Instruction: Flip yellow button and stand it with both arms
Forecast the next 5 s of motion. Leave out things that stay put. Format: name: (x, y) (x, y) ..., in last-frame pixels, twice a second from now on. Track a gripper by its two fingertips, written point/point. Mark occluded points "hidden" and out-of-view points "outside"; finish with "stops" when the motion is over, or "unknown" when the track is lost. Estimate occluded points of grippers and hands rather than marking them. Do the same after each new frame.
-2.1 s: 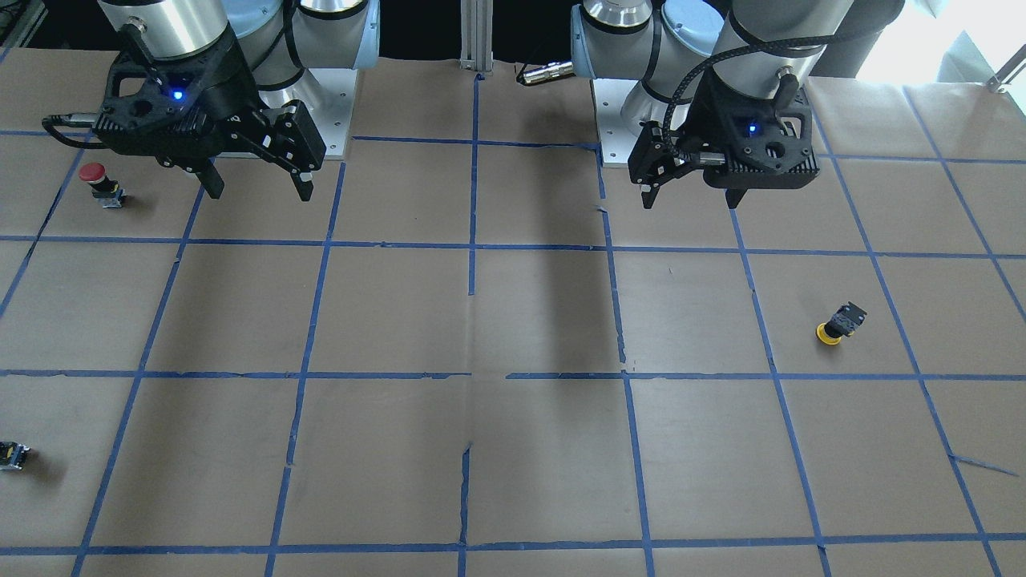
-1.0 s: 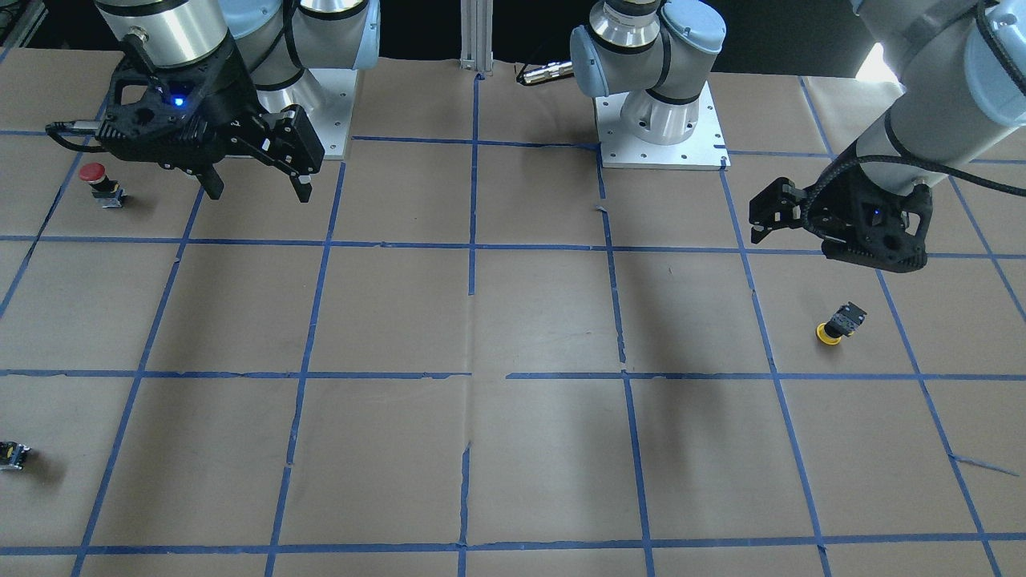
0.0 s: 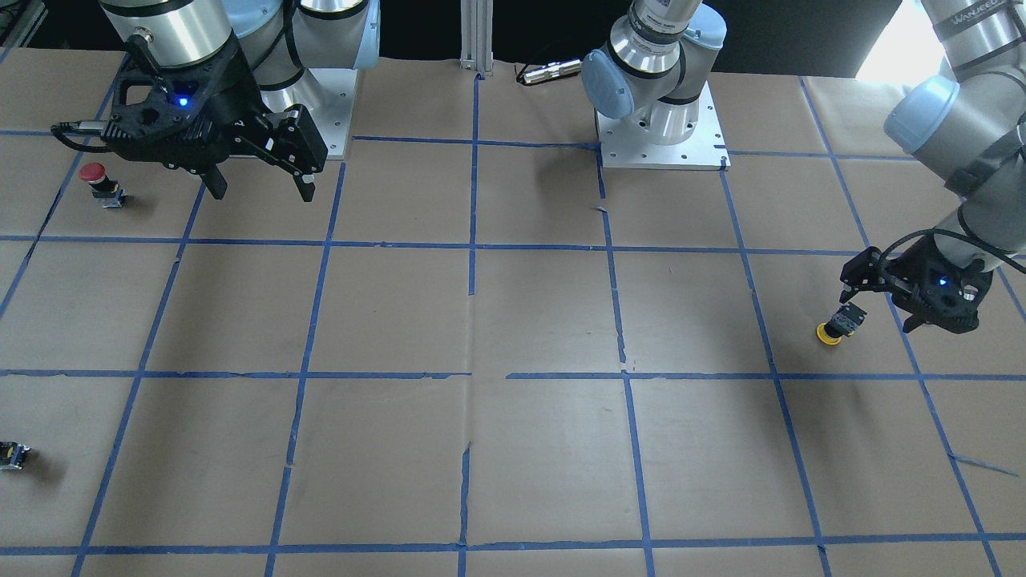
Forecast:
yellow push button: (840, 324) (840, 324) (840, 324) (838, 324) (826, 326) (815, 327) (680, 257) (547, 188) (519, 167) (491, 145) (470, 128)
robot's left gripper: (901, 326)/(842, 299) (887, 335)/(834, 307) (876, 330)/(829, 304) (865, 327)/(827, 306) (853, 327)/(830, 314) (776, 312)/(752, 296) (667, 253)/(649, 230) (560, 188)/(547, 161) (491, 139)/(482, 112) (482, 133)/(477, 105) (483, 132)/(479, 103)
robot's right gripper: (305, 197)/(224, 194) (308, 196)/(228, 193) (308, 195)/(228, 192) (305, 179)/(225, 175) (306, 175)/(227, 171) (317, 194)/(238, 192) (311, 198)/(233, 197) (330, 188)/(269, 195) (397, 163)/(362, 169) (414, 150)/(392, 140) (430, 133)/(414, 117)

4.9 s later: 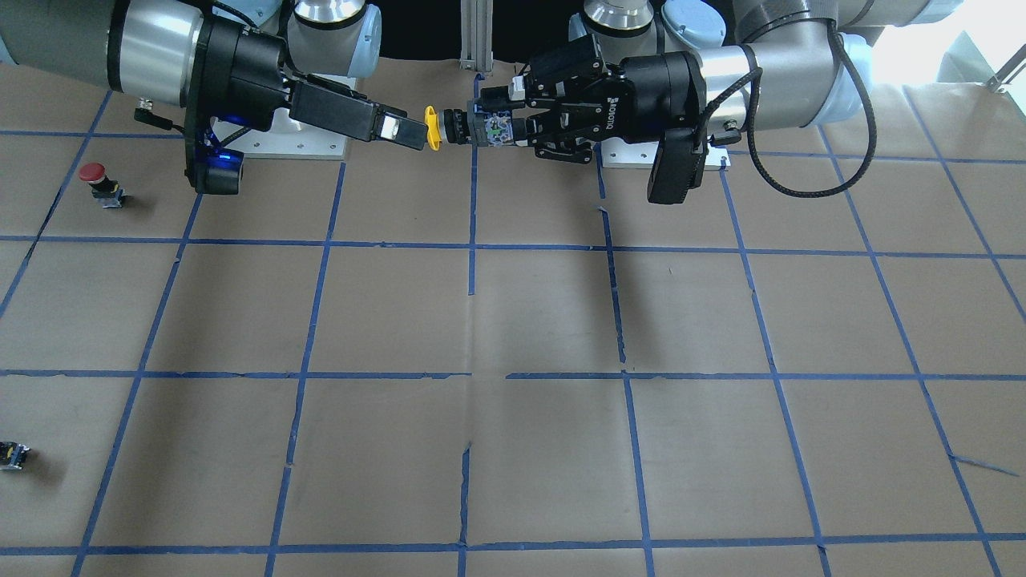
yellow push button: (470, 128) (470, 127) (470, 125) (472, 124) (474, 124) (460, 134) (434, 153) (387, 178) (325, 209) (263, 240) (201, 257)
robot's left gripper: (483, 132)/(479, 104) (483, 131)/(479, 103) (482, 129)/(479, 100) (483, 128)/(479, 99) (483, 127)/(479, 98) (487, 134)/(482, 93) (510, 153)/(499, 92) (573, 205)/(541, 162) (666, 253)/(611, 231) (719, 262)/(653, 250) (725, 258)/(659, 253)
robot's right gripper: (428, 134)/(411, 118) (446, 131)/(426, 115) (462, 131)/(443, 117) (467, 124)/(452, 113) (469, 122)/(460, 117) (467, 123)/(459, 118) (446, 139)/(438, 135) (384, 182)/(368, 185) (310, 200)/(286, 210) (262, 232)/(239, 248) (212, 254)/(195, 275)

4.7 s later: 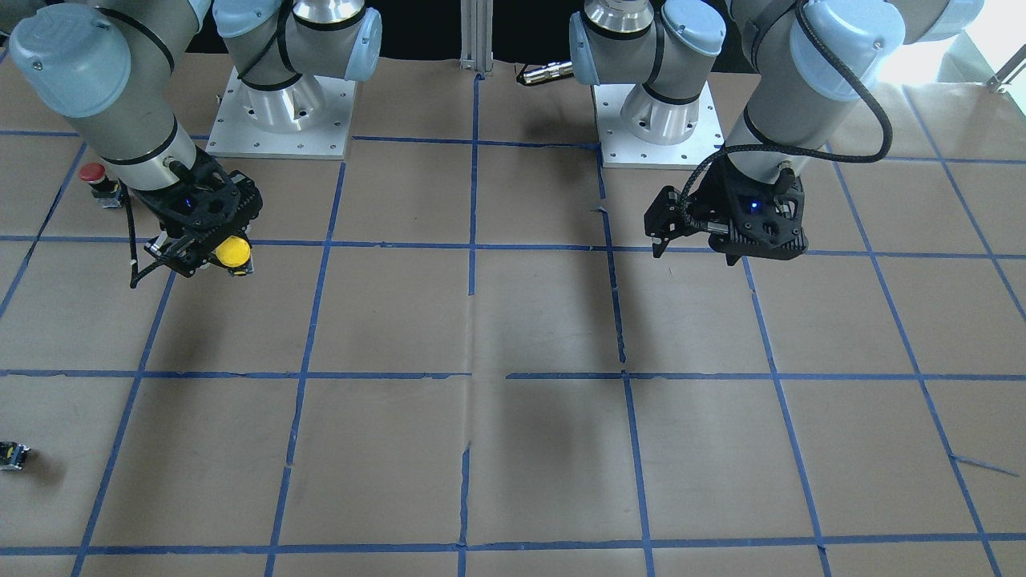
yellow push button: (234, 255) (170, 258) (106, 261) (66, 267) (52, 277) (59, 287) stops
robot's left gripper: (723, 260)/(657, 253) (736, 255)/(667, 252) (744, 250)/(672, 246) (741, 231)/(666, 225) (739, 229)/(664, 223) (741, 233)/(667, 228) (747, 235)/(672, 231) (750, 235)/(675, 231) (751, 232)/(675, 228) (752, 213)/(673, 207) (759, 206)/(680, 200)
robot's right gripper: (247, 245)/(226, 263) (169, 254)/(157, 276) (88, 247)/(84, 267) (68, 256)/(68, 273) (48, 268)/(49, 284) (55, 277)/(56, 293) (43, 264)/(40, 302) (21, 230)/(4, 278) (51, 162)/(13, 215) (140, 151)/(78, 203) (187, 155)/(107, 193)

